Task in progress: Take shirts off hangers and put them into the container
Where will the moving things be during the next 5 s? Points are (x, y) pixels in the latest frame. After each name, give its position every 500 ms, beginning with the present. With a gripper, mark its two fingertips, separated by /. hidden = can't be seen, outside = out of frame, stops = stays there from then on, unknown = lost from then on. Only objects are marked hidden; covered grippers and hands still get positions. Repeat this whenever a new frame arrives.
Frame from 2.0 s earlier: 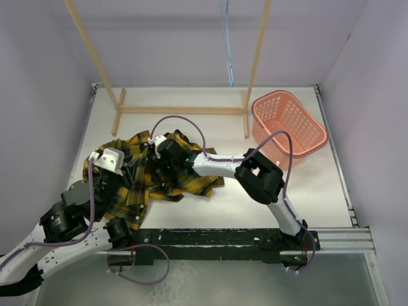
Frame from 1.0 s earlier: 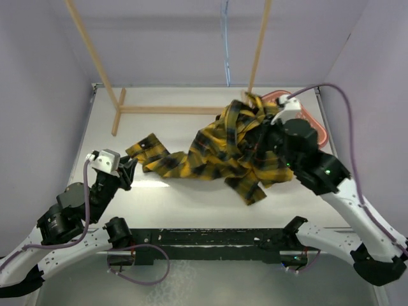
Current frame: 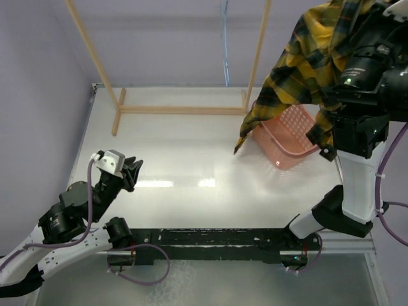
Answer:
yellow and black plaid shirt: (312, 67) (354, 105) (329, 96) (303, 86) (279, 117) (276, 124) (278, 125) (283, 126) (283, 126) (284, 130) (285, 132)
robot's right gripper: (401, 0)/(401, 0) outside (342, 31)/(342, 31) (331, 48)/(331, 48) (290, 93)/(290, 93) (287, 121)/(287, 121) (279, 129)/(285, 133) (298, 90)/(312, 98) (274, 104)/(283, 106) (274, 118)/(274, 118) (276, 138)/(276, 138)

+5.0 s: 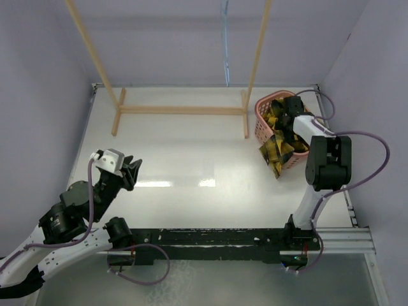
yellow and black plaid shirt: (286, 133) (286, 133) (288, 132) (288, 132) (288, 132) (289, 130) (288, 124) (284, 130) (282, 135) stops
robot's left gripper: (134, 155)/(141, 158) (134, 155)/(141, 158) (134, 155)/(141, 158) (133, 155)/(140, 159) (133, 156)/(140, 159) (133, 156)/(140, 159) (135, 156)/(142, 159) (135, 155)/(143, 159) (135, 155)/(144, 159) (140, 155)/(154, 162) (153, 154)/(172, 162)
robot's right gripper: (275, 139)/(275, 139) (281, 118)/(289, 122) (311, 114)/(329, 127) (325, 128)/(337, 145) (331, 127)/(335, 137) (334, 122)/(334, 122) (315, 82)/(315, 82) (287, 102)/(288, 102) (270, 134)/(273, 136) (284, 107)/(298, 114) (280, 115)/(296, 117)

